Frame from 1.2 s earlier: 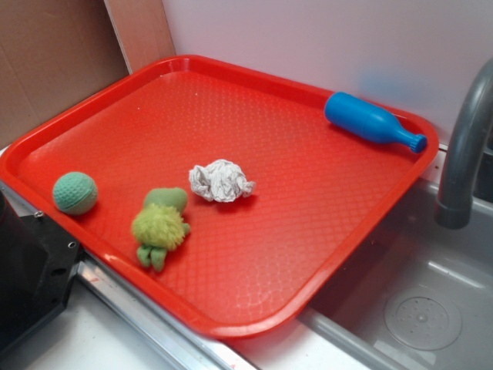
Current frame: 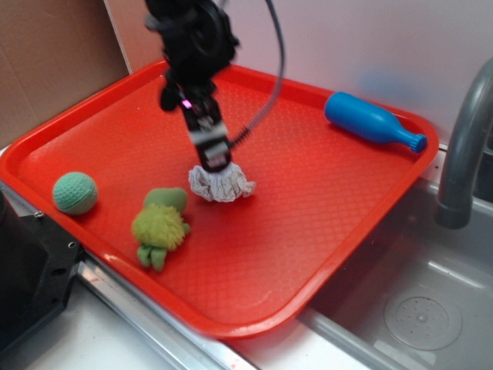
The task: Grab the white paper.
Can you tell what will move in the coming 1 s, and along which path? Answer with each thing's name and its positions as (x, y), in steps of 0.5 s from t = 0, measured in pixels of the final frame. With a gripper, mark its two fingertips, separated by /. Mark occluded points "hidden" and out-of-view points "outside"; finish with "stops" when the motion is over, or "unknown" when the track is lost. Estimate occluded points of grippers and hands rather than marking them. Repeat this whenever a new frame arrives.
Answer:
crumpled white paper: (221, 181) (216, 190) (179, 174)
robot's right gripper: (201, 130)/(217, 162) (249, 189)/(258, 226) (216, 189)/(219, 210)

